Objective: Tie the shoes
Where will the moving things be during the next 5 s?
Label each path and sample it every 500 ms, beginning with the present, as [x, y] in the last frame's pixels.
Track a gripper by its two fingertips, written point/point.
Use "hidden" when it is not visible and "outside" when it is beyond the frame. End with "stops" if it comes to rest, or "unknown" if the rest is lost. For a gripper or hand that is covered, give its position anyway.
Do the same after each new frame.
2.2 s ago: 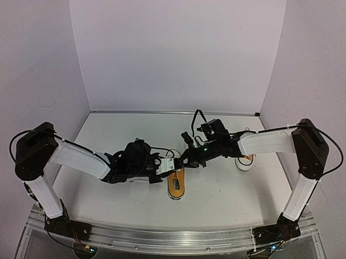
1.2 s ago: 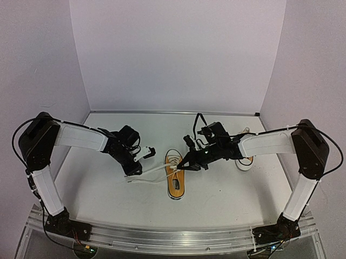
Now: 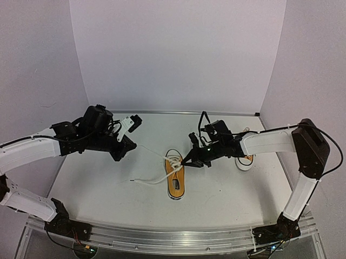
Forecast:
white shoelace: [165, 167] [165, 168] [169, 172] [171, 175] [173, 173] [176, 175] stops
left gripper: [136, 146]/[136, 145] [131, 161]/[131, 160] [165, 202]/[164, 201] [202, 200]/[202, 199] [208, 177]/[207, 176] [204, 183]/[202, 180] [183, 168]/[182, 166] [157, 158]/[156, 155] [156, 159]/[155, 157] [162, 168]/[161, 165] [165, 173]/[165, 172]
right gripper: [181, 163]/[182, 165] [182, 159]/[182, 161] [181, 159]/[182, 160] [181, 157]/[181, 159] [182, 155]/[182, 157] [183, 156]/[183, 157] [179, 156]/[180, 158] [165, 161]/[166, 163] [160, 169]/[162, 172] [164, 162]/[166, 164] [171, 161]/[172, 163]

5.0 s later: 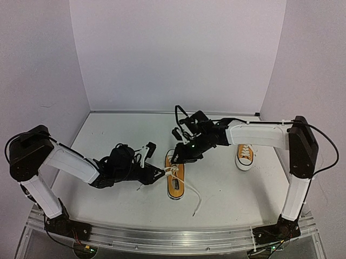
left gripper: [165, 173]/[165, 172] [165, 173]/[164, 171] [165, 173]/[165, 172] [163, 173]/[163, 172] [161, 170]/[160, 168] [158, 167]/[157, 165] [157, 164]/[156, 162] [156, 164]/[155, 162] [156, 165]/[155, 163] [156, 166]/[156, 164] [162, 170]/[161, 168]
right gripper: [171, 161]/[172, 163] [171, 162]/[173, 164] [174, 167]/[175, 168] [178, 165]/[179, 166] [178, 166]/[180, 167] [178, 166]/[180, 167] [177, 162]/[179, 164] [176, 164]/[179, 165] [175, 164]/[177, 165] [176, 166]/[178, 167] [177, 166]/[179, 167]

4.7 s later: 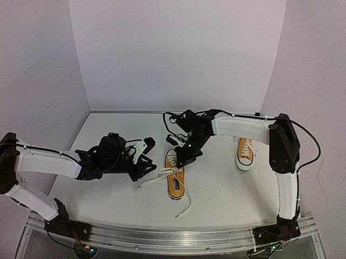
left gripper: [157, 167]/[156, 165] [167, 173]/[166, 170] [172, 177]/[171, 174] [173, 178]/[172, 176] [173, 177]/[173, 176] [175, 177]/[174, 175] [175, 175]/[174, 174] [174, 174]/[174, 173] stops

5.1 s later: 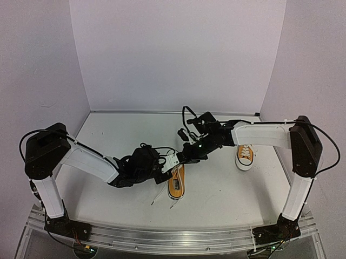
left gripper: [175, 171]/[174, 170] [177, 172]/[176, 171] [177, 172]/[177, 171] [177, 172]/[176, 171] [177, 172]/[176, 171] [177, 172]/[176, 171] [176, 172]/[176, 171] [176, 172]/[175, 171] [175, 173]/[174, 171] [165, 168]/[164, 166] [167, 164]/[166, 161]
right gripper: [180, 162]/[181, 163] [180, 163]/[181, 164] [179, 164]/[181, 166] [190, 151]/[191, 153] [185, 160]/[187, 162] [182, 165]/[184, 167] [180, 167]/[182, 169] stops

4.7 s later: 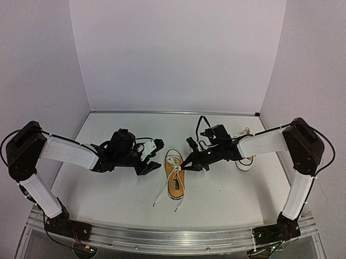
left gripper: [161, 166]/[160, 163] [171, 162]/[170, 160] [176, 160]/[175, 158] [172, 160]/[171, 159] [167, 160]/[167, 159] [166, 161]/[165, 159] [166, 161]/[165, 160] [166, 161]/[165, 159] [165, 161]/[164, 160] [169, 166]/[168, 164] [170, 170]/[170, 167]
right gripper: [181, 167]/[182, 169] [180, 169]/[181, 170] [180, 168]/[181, 170] [185, 168]/[185, 169] [193, 171]/[193, 172] [189, 164]/[193, 167] [181, 161]/[186, 165] [185, 168]/[187, 170] [189, 170]/[190, 173] [187, 171]/[188, 173] [187, 170]/[191, 172]

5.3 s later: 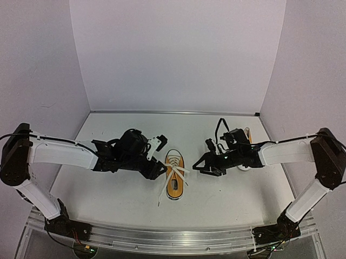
left gripper: [167, 170]/[167, 167] [156, 176]/[155, 172] [150, 180]/[150, 177] [152, 187]/[151, 184] [166, 191]/[165, 188] [172, 185]/[172, 183] [178, 177]/[177, 175] [192, 184]/[190, 180] [183, 166]/[183, 162] [157, 157]/[157, 154] [157, 160]/[157, 158]
right gripper: [192, 167]/[200, 172] [180, 178]/[188, 182] [163, 174]/[168, 177] [158, 172]/[161, 175] [169, 164]/[175, 168] [185, 159]/[193, 163] [202, 155]/[210, 161] [202, 159]/[210, 164] [197, 163]/[204, 169] [187, 166]/[193, 172] [184, 165]/[190, 171]

